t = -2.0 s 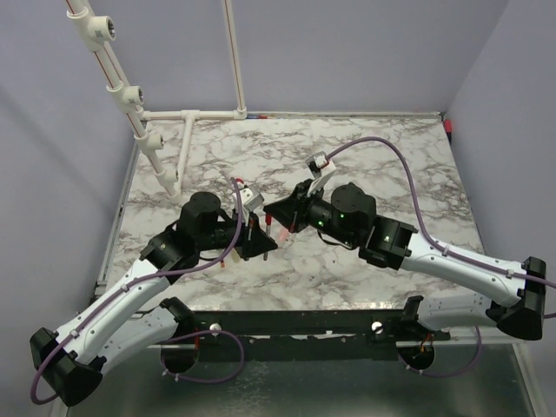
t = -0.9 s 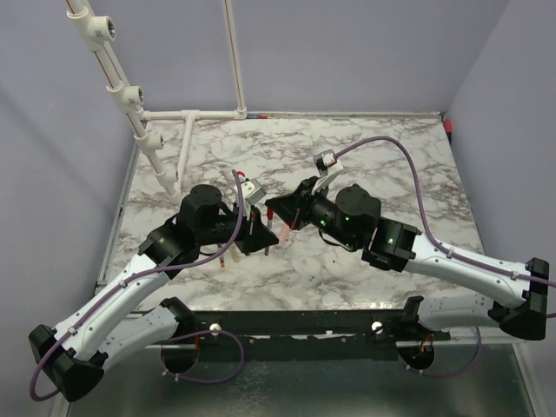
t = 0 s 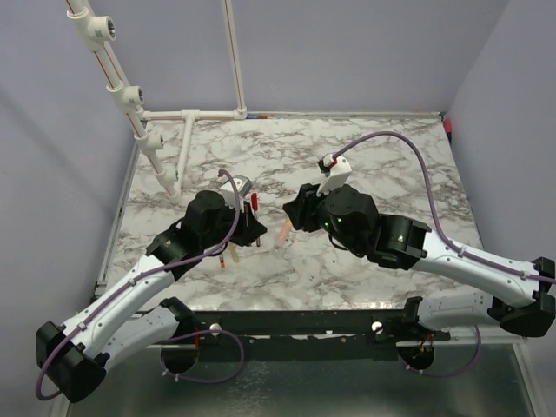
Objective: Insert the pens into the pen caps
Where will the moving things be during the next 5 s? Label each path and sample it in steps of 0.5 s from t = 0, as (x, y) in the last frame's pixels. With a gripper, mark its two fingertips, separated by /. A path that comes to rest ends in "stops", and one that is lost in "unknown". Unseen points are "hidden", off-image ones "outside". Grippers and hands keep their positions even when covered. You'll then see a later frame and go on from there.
red-capped pen: (256, 220) (246, 230) (242, 237) stops
robot's left gripper: (265, 227)/(265, 227) (247, 235)/(247, 235) (244, 242)/(244, 242) (242, 245)/(245, 244) (235, 247)/(241, 246) (242, 222)/(255, 221) (256, 219)/(271, 220) (271, 228)/(288, 232) (277, 233)/(289, 236) (278, 233)/(286, 235) (280, 232)/(285, 233)
robot's right gripper: (285, 204)/(297, 201) (292, 213)/(306, 210) (297, 222)/(311, 218) (300, 224)/(314, 221) (300, 226)/(315, 222) (300, 225)/(319, 220) (317, 214)/(339, 211) stops

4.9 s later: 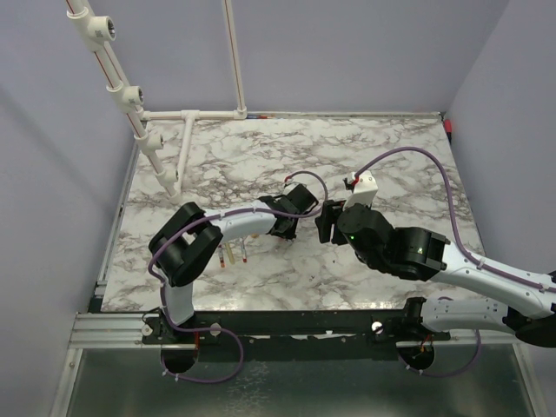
pink-orange highlighter: (283, 234) hidden hidden (267, 221) (268, 222) (268, 222) (270, 224) (278, 232) (284, 241) (283, 247) (281, 252)
robot's left gripper: (281, 232)/(285, 233) (274, 231)/(278, 233) (269, 221)/(274, 222) (266, 224)/(271, 226) (268, 224)/(272, 226) (268, 225)/(272, 227) (269, 226)/(274, 228) (269, 228)/(281, 236) (285, 242)/(292, 252) (292, 252)/(294, 257) (294, 254)/(294, 255)
robot's right gripper: (317, 218)/(340, 214) (323, 214)/(345, 212) (316, 220)/(337, 218) (287, 221)/(305, 219) (267, 213)/(282, 212) (266, 213)/(277, 212) (272, 213)/(272, 213) (285, 216)/(285, 216) (283, 231)/(283, 231) (282, 236)/(282, 235) (281, 239)/(281, 239)

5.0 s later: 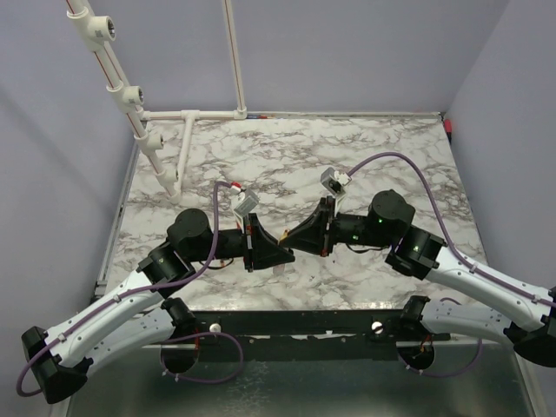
pink-orange highlighter: (281, 252) (282, 253) (282, 253) (278, 245) (247, 226) (226, 222) stops
robot's left gripper: (294, 254)/(294, 255) (295, 254)/(296, 257) (295, 255)/(295, 257) (291, 250)/(292, 252) (256, 223)/(258, 224) (232, 219)/(235, 220) stops
robot's right gripper: (281, 239)/(281, 239) (283, 240)/(283, 240) (284, 239)/(284, 239) (283, 238)/(288, 228) (279, 215)/(293, 208) (260, 219)/(276, 215) (248, 225)/(265, 224) (250, 232)/(266, 233) (254, 233)/(259, 234) (277, 244)/(279, 244) (306, 236)/(308, 234)

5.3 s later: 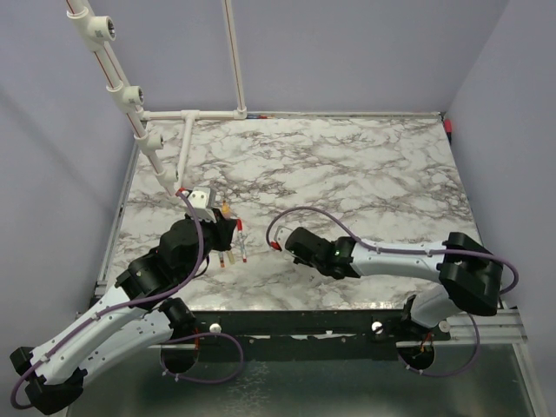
robot's right gripper: (318, 249)/(319, 246) (314, 251)/(315, 249) (310, 264)/(313, 251) (307, 274)/(317, 251) (298, 254)/(316, 238) (303, 267)/(321, 258) (305, 259)/(323, 255) (292, 250)/(293, 250) (298, 259)/(298, 259) (313, 261)/(313, 261) (320, 257)/(320, 257)

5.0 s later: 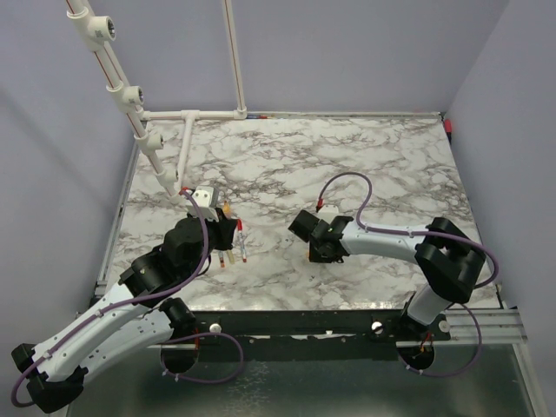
pink-orange highlighter: (227, 222) (226, 222) (225, 222) (225, 222) (225, 222) (228, 222) (244, 231) (257, 239) (257, 240) (253, 238) (252, 238)
orange highlighter cap: (311, 255) (311, 254) (312, 254) (312, 254) (312, 254) (312, 248) (298, 221) (277, 202) (263, 205) (258, 208) (258, 211)
robot's left gripper: (233, 219)/(235, 220) (232, 219)/(235, 220) (231, 219)/(234, 219) (231, 219)/(234, 219) (230, 219)/(233, 219) (233, 220)/(236, 220) (254, 232)/(256, 233) (268, 241)/(270, 242) (268, 242)/(270, 244) (264, 238)/(266, 240) (263, 238)/(265, 240)
robot's right gripper: (320, 257)/(320, 257) (321, 248)/(323, 248) (310, 244)/(325, 248) (307, 247)/(323, 256) (311, 248)/(320, 254) (317, 246)/(318, 247) (304, 208)/(306, 209) (275, 192)/(277, 192) (262, 196)/(265, 196) (258, 204)/(260, 203) (258, 206)/(260, 205)

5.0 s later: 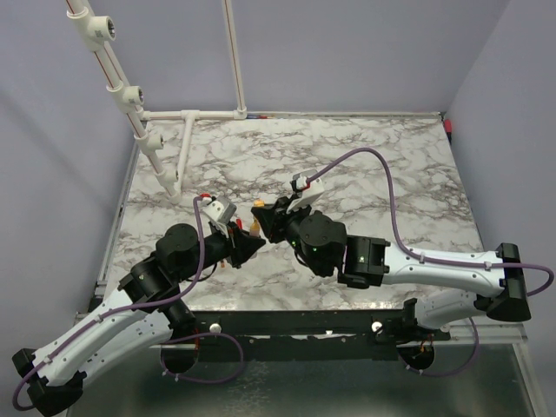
pink-orange highlighter: (252, 238) (252, 239) (250, 241) (248, 242) (248, 242) (246, 240) (252, 247) (261, 261) stops
orange highlighter cap: (258, 211) (255, 215) (254, 222) (253, 224) (252, 227) (247, 220) (253, 228) (264, 246) stops
robot's left gripper: (263, 238)/(265, 240) (263, 238)/(265, 239) (260, 240)/(262, 241) (259, 241)/(261, 242) (259, 241)/(261, 243) (256, 234)/(258, 236) (264, 242)/(265, 244) (275, 260)/(275, 263) stops
robot's right gripper: (258, 206)/(260, 206) (255, 210)/(258, 209) (253, 218)/(255, 218) (251, 221)/(254, 220) (247, 226)/(255, 223) (248, 235)/(266, 226) (271, 228)/(286, 216) (260, 232)/(268, 217) (252, 246)/(256, 233) (254, 242)/(255, 240) (255, 241)/(256, 239)

